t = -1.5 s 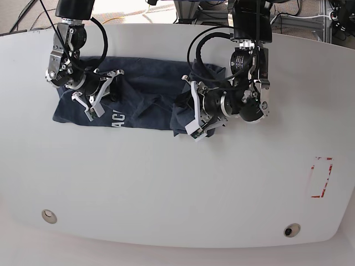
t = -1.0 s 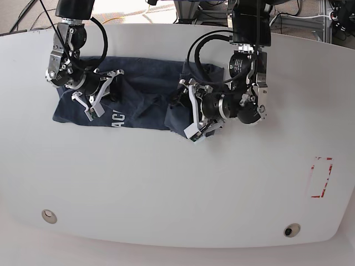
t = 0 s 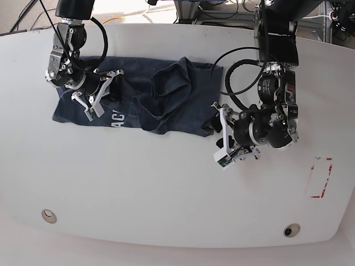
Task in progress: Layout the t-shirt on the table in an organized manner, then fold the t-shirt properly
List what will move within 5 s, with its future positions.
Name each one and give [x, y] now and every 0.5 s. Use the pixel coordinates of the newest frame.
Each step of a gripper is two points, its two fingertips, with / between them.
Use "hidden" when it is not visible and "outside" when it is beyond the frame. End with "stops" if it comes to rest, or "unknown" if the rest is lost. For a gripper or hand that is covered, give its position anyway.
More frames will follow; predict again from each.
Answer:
robot's left gripper: [213, 144]/[202, 131] [212, 118]/[212, 118] [181, 101]/[181, 101] [156, 103]/[156, 103] [162, 117]/[162, 117] [212, 130]/[212, 130] [211, 112]/[211, 112] [210, 104]/[210, 104] [211, 103]/[211, 103] stops
robot's right gripper: [118, 99]/[117, 99] [118, 99]/[117, 99] [118, 99]/[117, 99] [118, 99]/[117, 99] [118, 99]/[117, 99] [118, 99]/[117, 99] [118, 100]/[117, 100] [118, 108]/[106, 114] [78, 123]/[51, 124] [63, 111]/[45, 105] [58, 110]/[44, 102]

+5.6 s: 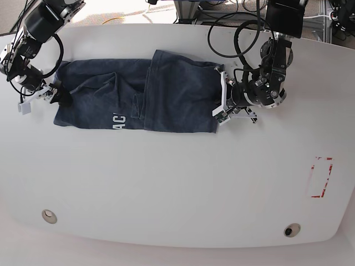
navy t-shirt: [140, 94] [141, 94] [148, 96] [155, 97] [162, 99] [175, 98] [181, 99] [182, 99] [184, 97] [185, 96] [187, 95]
robot's left gripper: [215, 102]/[215, 102] [216, 102]/[215, 102] [216, 102]/[216, 102] [216, 102]/[216, 102] [216, 103]/[216, 102] [214, 103]/[214, 103] [214, 103]/[214, 103] [214, 103]/[214, 103] [217, 103]/[217, 103] [240, 126]/[240, 126] [274, 148]/[274, 148]
robot's right gripper: [69, 105]/[56, 97] [85, 105]/[71, 100] [84, 96]/[83, 95] [93, 105]/[92, 105] [122, 114]/[121, 115] [164, 112]/[163, 113] [186, 106]/[185, 106] [201, 105]/[193, 111] [219, 101]/[206, 113] [208, 106]/[195, 118] [179, 125]/[164, 137]

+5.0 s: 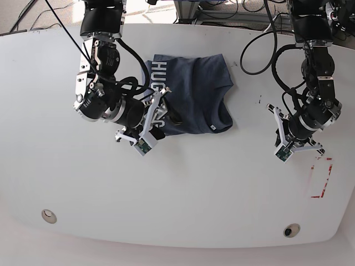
navy t-shirt: [187, 95] [186, 95] [186, 95] [186, 92] [186, 99] [182, 101] [182, 101] [183, 101] [185, 104] [189, 106] [189, 105]
robot's left gripper: [274, 148]/[274, 148] [232, 141]/[232, 141] [207, 110]/[207, 110] [215, 96]/[215, 96] [207, 124]/[207, 124] [201, 153]/[201, 153] [188, 119]/[188, 119] [190, 99]/[190, 99] [198, 113]/[198, 113] [202, 120]/[202, 119] [194, 122]/[194, 122]
robot's right gripper: [179, 125]/[164, 137] [157, 152]/[157, 152] [173, 137]/[173, 138] [165, 123]/[165, 123] [158, 108]/[158, 108] [151, 129]/[151, 130] [171, 138]/[170, 138] [173, 122]/[173, 123] [168, 105]/[168, 105] [166, 105]/[166, 105] [153, 120]/[153, 120]

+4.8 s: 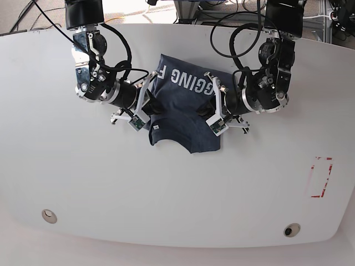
navy t-shirt: [189, 105] [189, 105] [189, 105] [202, 107] [251, 105] [284, 104] [286, 101] [286, 101] [296, 105] [306, 108] [309, 109]
robot's left gripper: [199, 116]/[199, 116] [177, 121]/[177, 121] [171, 124]/[171, 124] [184, 124]/[184, 124] [239, 123]/[239, 123] [277, 125]/[276, 124] [245, 119]/[245, 119] [237, 97]/[237, 97] [266, 97]/[266, 97] [290, 94]/[290, 94] [267, 114]/[267, 114]
robot's right gripper: [161, 112]/[161, 112] [130, 133]/[130, 133] [109, 134]/[108, 134] [104, 131]/[103, 131] [109, 122]/[108, 123] [114, 119]/[114, 119] [113, 120]/[113, 120] stops

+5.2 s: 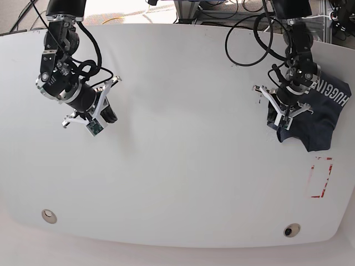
navy t-shirt: [309, 109] [316, 108] [336, 96] [340, 95] [344, 94] stops
robot's left gripper: [269, 122]/[269, 122] [289, 120]/[289, 120] [317, 105]/[317, 105] [329, 99]/[329, 99] [334, 105]/[333, 105] [320, 124]/[320, 124] [284, 142]/[284, 142] [253, 119]/[253, 119] [253, 73]/[253, 73] [251, 20]/[251, 20] outside
robot's right gripper: [114, 121]/[114, 121] [114, 118]/[113, 118] [114, 118]/[114, 118] [114, 118]/[114, 118] [114, 118]/[114, 118] [114, 121]/[114, 121] [114, 128]/[114, 128] [98, 110]/[98, 110] [97, 70]/[97, 70] [102, 21]/[102, 21] outside

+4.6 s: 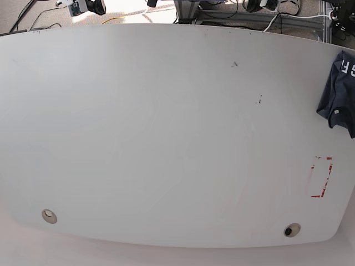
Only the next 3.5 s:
robot's left gripper: [251, 13]/[251, 13] outside outside outside outside outside [238, 1]/[238, 1] [239, 4]/[239, 4]
robot's right gripper: [103, 14]/[102, 14] outside outside outside outside outside outside [126, 1]/[125, 1]

